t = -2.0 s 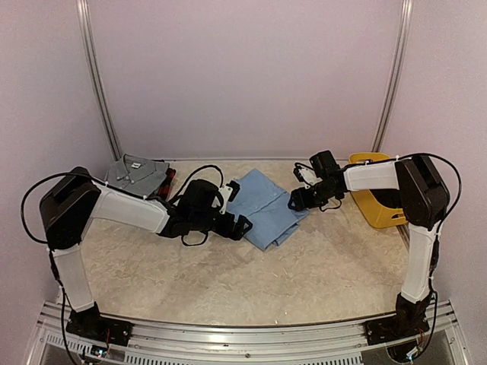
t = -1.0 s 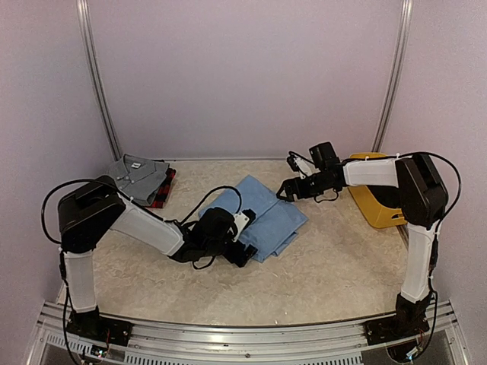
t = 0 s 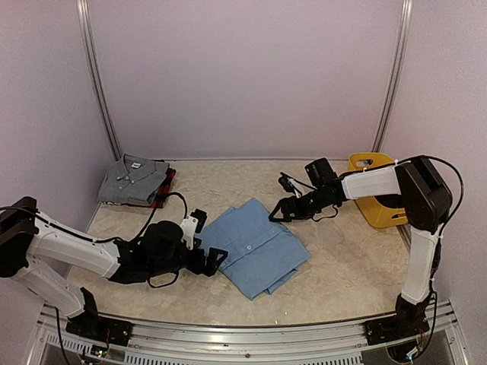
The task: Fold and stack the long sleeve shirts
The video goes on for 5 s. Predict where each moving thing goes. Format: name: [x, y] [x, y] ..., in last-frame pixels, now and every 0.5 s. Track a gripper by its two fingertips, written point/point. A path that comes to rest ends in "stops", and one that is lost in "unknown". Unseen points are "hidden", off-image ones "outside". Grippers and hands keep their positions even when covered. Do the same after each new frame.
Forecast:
light blue shirt: [253, 248] [253, 248] [252, 250] [251, 251] [248, 253] [247, 259] [269, 239] [327, 193] [340, 219] [312, 228] [297, 242]
robot's left gripper: [202, 242]/[227, 254] [194, 255]/[218, 254] [200, 257]/[217, 248] [208, 251]/[218, 242] [210, 247]/[215, 243] [210, 247]/[216, 243] [198, 235]/[212, 229] [189, 221]/[206, 217] [181, 220]/[199, 217] [178, 221]/[197, 218] [174, 218]/[193, 214]
robot's right gripper: [270, 219]/[285, 218] [266, 224]/[279, 224] [260, 228]/[272, 228] [262, 231]/[273, 231] [262, 235]/[271, 236] [258, 248]/[262, 250] [279, 227]/[279, 228] [337, 168]/[337, 168] [327, 202]/[328, 201] [286, 219]/[287, 219] [264, 250]/[275, 238]

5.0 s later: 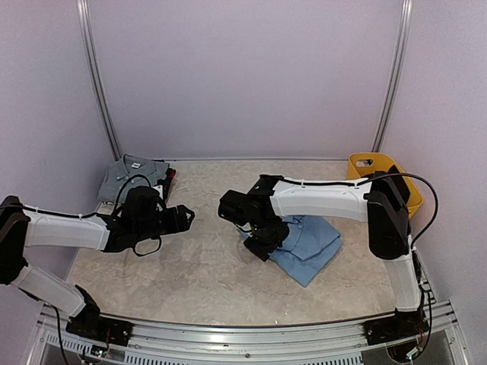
light blue shirt: [296, 243] [294, 241] [294, 241] [294, 241] [294, 241] [294, 242] [295, 243] [296, 245] [299, 254] stops
robot's left gripper: [174, 218]/[193, 214] [173, 217]/[191, 213] [171, 219]/[190, 215] [170, 222]/[189, 218] [170, 222]/[189, 218] [170, 222]/[189, 218] [171, 223]/[190, 219] [173, 225]/[191, 221] [174, 227]/[192, 223] [175, 228]/[194, 224] [159, 214]/[182, 206]
robot's right gripper: [264, 256]/[276, 243] [261, 241]/[274, 232] [263, 247]/[274, 237] [267, 243]/[277, 235] [271, 243]/[278, 236] [278, 243]/[279, 242] [283, 233]/[283, 233] [293, 244]/[293, 244] [288, 272]/[296, 264] [274, 282]/[290, 269] [271, 244]/[294, 233]

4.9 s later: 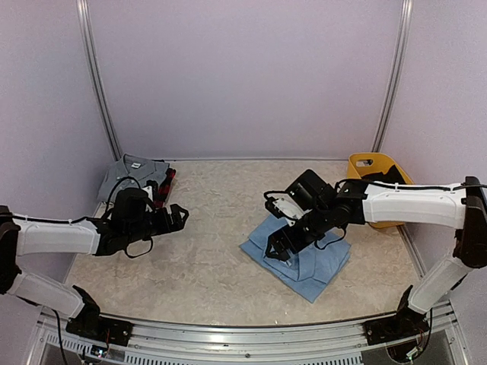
light blue shirt: [298, 255] [298, 256] [302, 252] [305, 249] [305, 249] [305, 248] [305, 247] [305, 248] [305, 248] [309, 245] [318, 242]
folded grey shirt: [134, 181] [134, 181] [134, 181] [134, 181] [134, 181] [134, 181] [147, 191] [171, 207] [186, 217] stops
red and black plaid shirt: [142, 187] [142, 187] [142, 187] [142, 187] [142, 187] [142, 187] [156, 196] [181, 213] [197, 224] stops
robot's left gripper: [163, 219]/[187, 213] [142, 200]/[162, 187] [126, 197]/[143, 179] [128, 189]/[142, 170] [109, 163]/[124, 147] [111, 175]/[127, 163] [126, 186]/[142, 175] [161, 205]/[179, 193] [139, 181]/[161, 167] [144, 178]/[167, 166] [175, 197]/[200, 191]
robot's right gripper: [267, 254]/[290, 240] [264, 229]/[285, 221] [274, 226]/[294, 222] [289, 216]/[308, 214] [287, 211]/[305, 210] [284, 222]/[302, 221] [283, 229]/[300, 227] [287, 225]/[306, 222] [272, 219]/[288, 213] [285, 212]/[302, 212] [321, 222]/[340, 226]

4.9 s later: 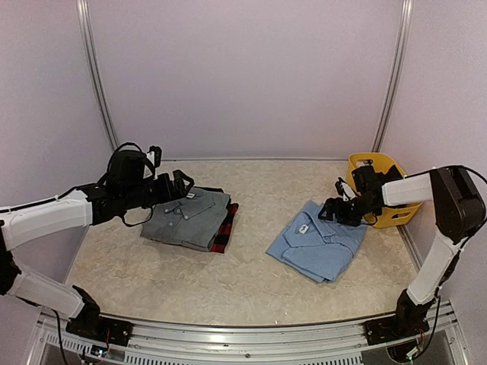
light blue shirt: [319, 241] [313, 247] [307, 253] [307, 259] [307, 259] [307, 259] [305, 261] [302, 249] [283, 212] [225, 199] [188, 201]
robot's left gripper: [168, 189]/[192, 182] [185, 209]/[211, 205] [196, 214]/[222, 212] [214, 231]/[237, 229] [245, 246]/[266, 245] [254, 259]/[272, 257] [268, 265]/[277, 263] [269, 252]/[269, 252] [252, 211]/[252, 211] [188, 184]/[188, 184] [153, 192]/[154, 192]
robot's right gripper: [319, 216]/[337, 221] [327, 229]/[347, 232] [321, 259]/[340, 264] [300, 256]/[323, 261] [338, 245]/[362, 253] [341, 255]/[360, 263] [336, 255]/[343, 259] [339, 244]/[340, 244] [326, 209]/[327, 209] [261, 191]/[261, 191] [220, 198]/[221, 198]

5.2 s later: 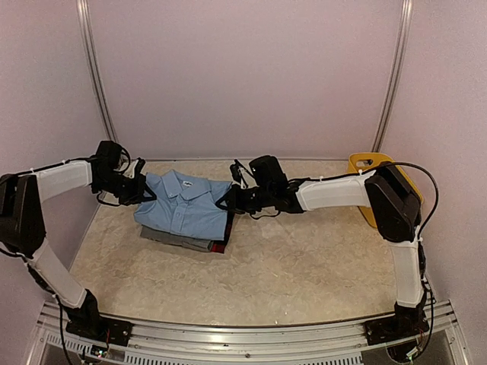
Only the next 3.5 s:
robot's left gripper: [153, 198]/[154, 197] [147, 211]/[153, 209] [121, 188]/[138, 181] [134, 182]/[157, 174] [101, 152]/[124, 140] [109, 147]/[136, 142] stops
robot's right gripper: [219, 204]/[219, 204] [221, 212]/[224, 213] [233, 214]/[246, 217] [271, 200]/[289, 198] [337, 155]/[365, 153] [337, 155]/[365, 150] [333, 161]/[361, 155] [332, 163]/[359, 157]

